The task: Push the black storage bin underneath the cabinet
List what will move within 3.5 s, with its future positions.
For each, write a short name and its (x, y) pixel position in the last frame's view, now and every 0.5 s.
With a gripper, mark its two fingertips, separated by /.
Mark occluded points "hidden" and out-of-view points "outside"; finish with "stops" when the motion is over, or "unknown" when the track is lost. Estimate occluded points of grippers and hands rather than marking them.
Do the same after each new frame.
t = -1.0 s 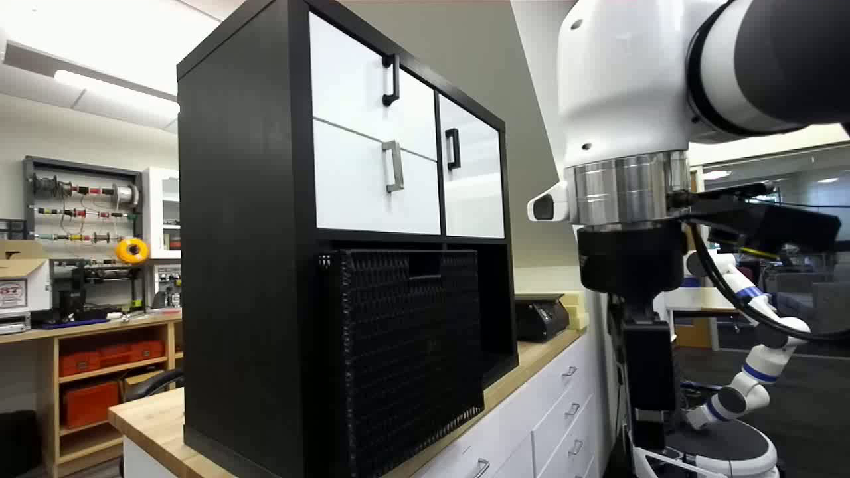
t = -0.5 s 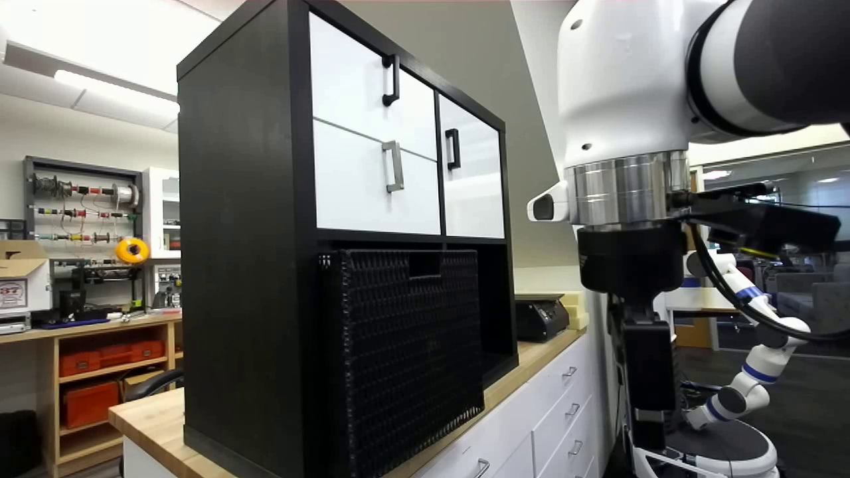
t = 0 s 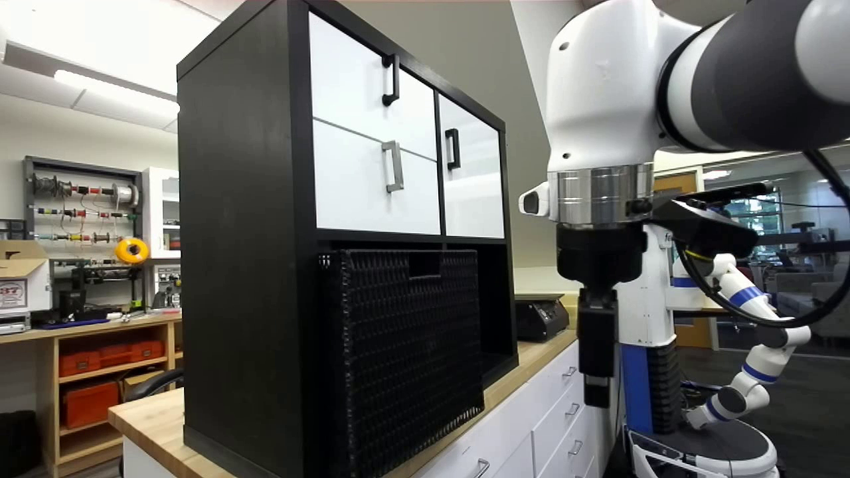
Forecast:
black robot gripper: (596, 406)/(598, 384) (514, 368)/(532, 355) (460, 350)/(485, 345) (424, 346)/(455, 341) (409, 343)/(440, 338) (396, 347)/(429, 341) (399, 355)/(435, 347) (410, 351)/(449, 341)

